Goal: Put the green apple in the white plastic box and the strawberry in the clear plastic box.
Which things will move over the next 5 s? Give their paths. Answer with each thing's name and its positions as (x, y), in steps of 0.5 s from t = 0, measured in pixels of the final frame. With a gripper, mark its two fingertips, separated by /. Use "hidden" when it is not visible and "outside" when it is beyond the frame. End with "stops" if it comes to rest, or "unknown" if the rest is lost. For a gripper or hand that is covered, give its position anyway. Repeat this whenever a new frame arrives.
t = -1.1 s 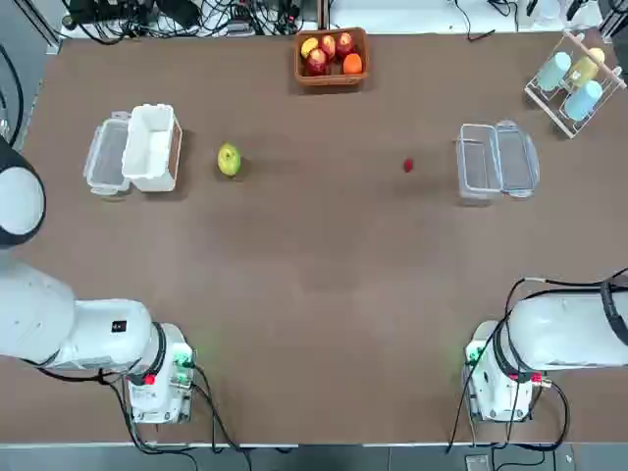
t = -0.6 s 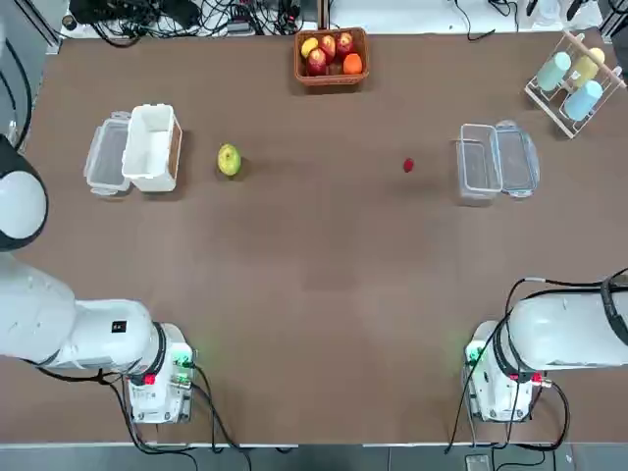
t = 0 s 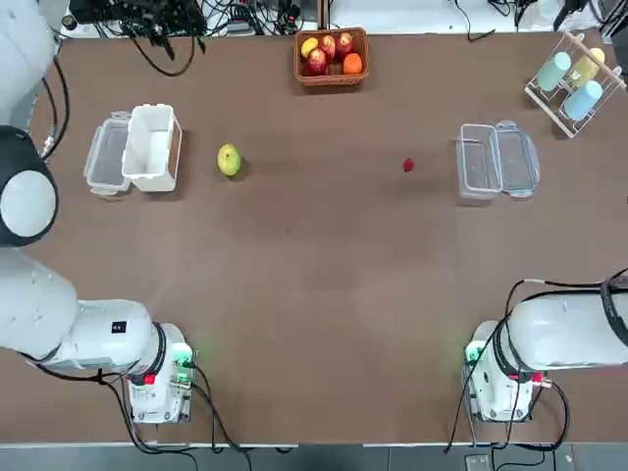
green apple: (229, 160) (229, 160) (229, 160) (229, 160) (230, 159) (219, 144) (184, 117) (148, 115) (149, 133) (149, 158) (150, 162)
left gripper: (173, 60)/(204, 53) (195, 117)/(223, 111) (210, 150)/(236, 144) (216, 160)/(242, 154) (217, 161)/(243, 156) (206, 147)/(233, 143) (170, 121)/(200, 117) (133, 120)/(163, 115) (135, 132)/(165, 127) (133, 124)/(163, 119) (122, 85)/(154, 81)
right gripper: (517, 25)/(555, 28) (454, 77)/(486, 86) (405, 133)/(430, 143) (395, 163)/(415, 171) (395, 173)/(414, 179) (395, 176)/(412, 181) (396, 172)/(410, 176) (399, 170)/(409, 174) (403, 171)/(411, 174) (406, 169)/(414, 172) (415, 162)/(423, 164)

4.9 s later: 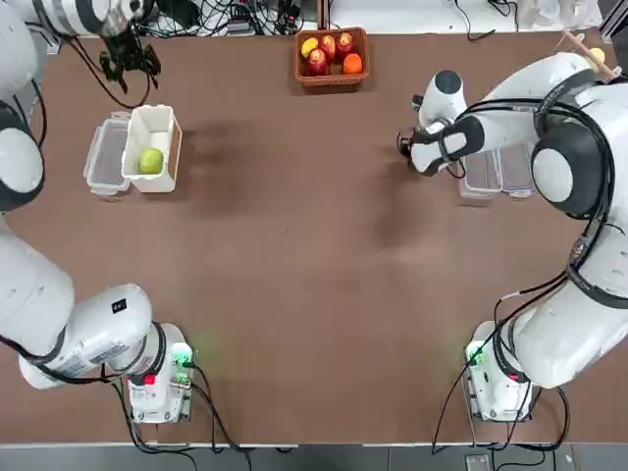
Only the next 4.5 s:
red strawberry: hidden (460, 145) (469, 148) (478, 152) (479, 157) (476, 161) (473, 165) stops
left gripper: (126, 93)/(157, 88) (109, 54)/(141, 50) (102, 38)/(133, 35) stops
right gripper: (408, 164)/(416, 167) (443, 153)/(452, 155) (464, 151)/(474, 152) (474, 155)/(483, 156) (476, 157)/(488, 156) (476, 153)/(494, 153) (476, 150)/(499, 149) (476, 106)/(506, 107) (489, 63)/(525, 65) (504, 33)/(541, 37)

